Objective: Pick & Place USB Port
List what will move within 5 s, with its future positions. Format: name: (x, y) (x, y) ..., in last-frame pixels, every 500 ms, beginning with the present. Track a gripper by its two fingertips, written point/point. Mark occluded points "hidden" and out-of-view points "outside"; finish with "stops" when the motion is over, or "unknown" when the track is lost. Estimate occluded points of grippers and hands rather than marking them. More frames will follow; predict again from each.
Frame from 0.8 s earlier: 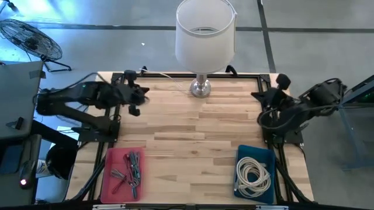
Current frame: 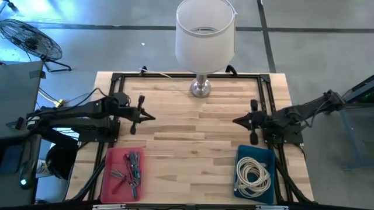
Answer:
robot's left gripper: (155, 118)/(155, 118) (156, 125)/(156, 125) (154, 130)/(154, 130) (155, 128)/(155, 128) (155, 123)/(155, 123) (153, 122)/(153, 122) (148, 116)/(148, 116) (149, 117)/(149, 117) (149, 117)/(149, 117) (148, 124)/(148, 124) (148, 124)/(148, 124)
robot's right gripper: (232, 122)/(232, 122) (226, 124)/(226, 124) (227, 125)/(227, 125) (227, 125)/(227, 125) (227, 124)/(227, 124) (228, 123)/(228, 123) (235, 117)/(235, 117) (241, 114)/(240, 114) (239, 115)/(239, 115) (239, 115)/(239, 115) (236, 118)/(236, 118)

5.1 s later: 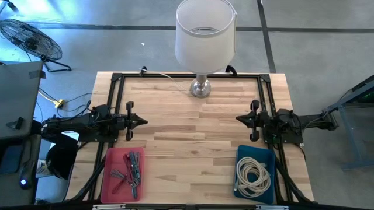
robot's left gripper: (148, 124)/(148, 124) (148, 124)/(148, 124) (148, 124)/(148, 124) (148, 124)/(148, 124) (147, 126)/(147, 126) (145, 131)/(145, 131) stops

